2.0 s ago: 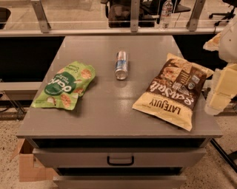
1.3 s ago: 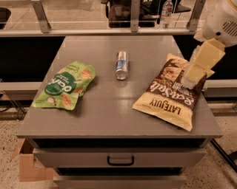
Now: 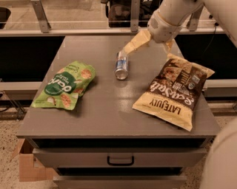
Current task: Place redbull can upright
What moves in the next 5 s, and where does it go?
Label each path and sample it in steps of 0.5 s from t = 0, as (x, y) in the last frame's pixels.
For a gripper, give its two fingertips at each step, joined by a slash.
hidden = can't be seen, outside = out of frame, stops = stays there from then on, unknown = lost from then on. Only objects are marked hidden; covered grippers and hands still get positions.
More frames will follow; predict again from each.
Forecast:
blue and silver Red Bull can: (122, 65) (122, 65) (122, 65) (122, 65) (122, 65) (122, 65) (122, 65) (123, 65) (126, 60) (130, 54) (130, 50)
robot gripper with yellow fingers: (121, 55)/(168, 53) (119, 51)/(165, 51) (116, 48)/(163, 49) (112, 47)/(159, 50) (108, 51)/(154, 53) (104, 55)/(148, 56) (107, 61)/(139, 62) (114, 59)/(134, 60) (117, 55)/(133, 54) (115, 44)/(132, 41) (113, 36)/(128, 32)

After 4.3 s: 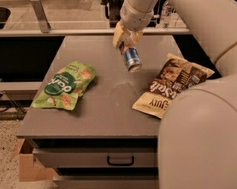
blue and silver Red Bull can: (130, 55) (130, 51) (126, 51) (121, 56) (112, 51) (109, 45) (111, 47) (116, 54) (117, 58) stops
robot gripper with yellow fingers: (116, 47)/(134, 44) (114, 39)/(129, 35) (110, 37)/(123, 32) (106, 39)/(117, 33) (101, 34)/(110, 30) (98, 32)/(108, 23) (101, 37)/(111, 25) (106, 47)/(115, 34) (106, 50)/(116, 38) (105, 53)/(116, 40) (103, 41)/(116, 30)

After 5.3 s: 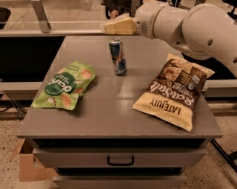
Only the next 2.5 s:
robot gripper with yellow fingers: (102, 28)/(116, 20) (100, 21)/(111, 14) (110, 20)/(120, 13) (127, 22)/(136, 15) (142, 24)/(151, 18) (151, 26)/(161, 20)

